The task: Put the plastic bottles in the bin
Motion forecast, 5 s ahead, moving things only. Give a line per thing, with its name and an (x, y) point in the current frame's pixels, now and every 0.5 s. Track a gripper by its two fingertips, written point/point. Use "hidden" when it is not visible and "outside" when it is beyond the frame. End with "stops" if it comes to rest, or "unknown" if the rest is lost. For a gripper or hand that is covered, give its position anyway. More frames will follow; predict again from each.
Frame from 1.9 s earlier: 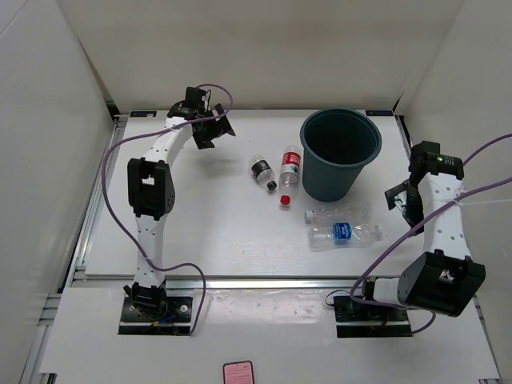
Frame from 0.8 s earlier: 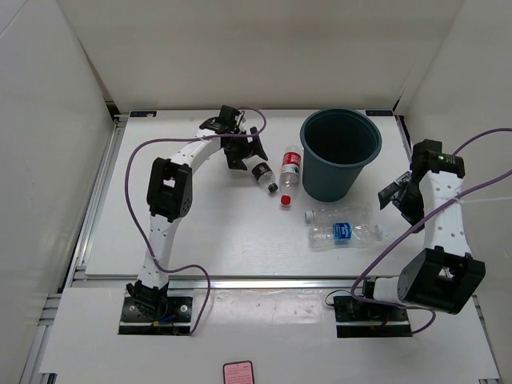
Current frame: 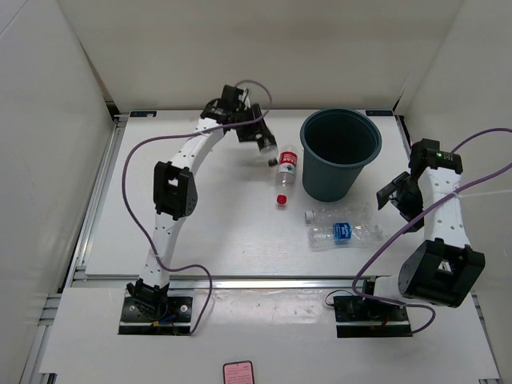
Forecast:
small black-label bottle: (266, 145) (288, 78) (323, 92) (338, 161) hidden hidden hidden hidden hidden hidden hidden
red-label bottle: (286, 174) (278, 172) (271, 170) (260, 169) (247, 167) (266, 181) (270, 181) (263, 181) (265, 183) (268, 176) (271, 142)
robot's left gripper: (257, 140)/(269, 135) (276, 67)/(288, 64) (313, 83)/(322, 80) (319, 97)/(331, 92) (236, 104)/(255, 100) (235, 154)/(255, 149) (241, 158)/(259, 153) (251, 155)/(267, 148) (251, 173)/(267, 164) (266, 171)/(275, 164) (270, 147)/(275, 143)
robot's right gripper: (382, 209)/(405, 232) (382, 208)/(405, 230) (382, 208)/(405, 230) (379, 205)/(402, 228) (375, 207)/(397, 229) (372, 206)/(393, 229) stops

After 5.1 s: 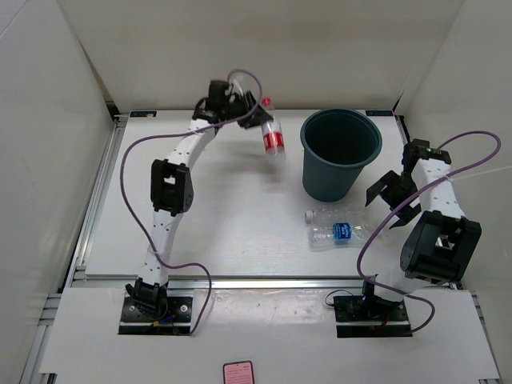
red-label bottle: (272, 134) (316, 86) (343, 141) (332, 158) (332, 158) (332, 158) (332, 158) (332, 159) (335, 159) (339, 161) (339, 161)
blue-label bottle: (343, 234) (343, 234) (343, 234) (343, 234) (343, 234) (344, 236) (377, 189) (381, 133) (339, 134) (336, 140) (336, 140)
robot's left gripper: (267, 123)/(272, 119) (300, 64)/(305, 63) (305, 78)/(319, 75) (196, 86)/(213, 77) (174, 135)/(187, 118) (175, 134)/(189, 118) (174, 135)/(188, 119) (177, 140)/(191, 123) (177, 143)/(191, 127) (177, 150)/(191, 134) (176, 151)/(190, 135)
robot's right gripper: (369, 206)/(391, 227) (370, 207)/(392, 228) (378, 207)/(400, 229) (376, 204)/(388, 232) (347, 218)/(351, 244) (344, 231)/(348, 246) (380, 181)/(386, 200) (393, 111)/(403, 130) (373, 115)/(392, 140) (372, 189)/(372, 218) (346, 198)/(348, 222)

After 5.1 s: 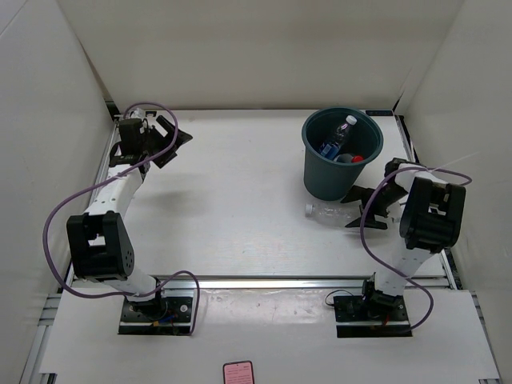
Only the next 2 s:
clear unlabelled bottle: (339, 214) (350, 207) (364, 164) (359, 121) (342, 144)
robot's right gripper: (343, 204)/(347, 227) (354, 200)/(361, 215) (375, 143)/(389, 158) (351, 101)/(375, 118) (373, 122)/(396, 144)

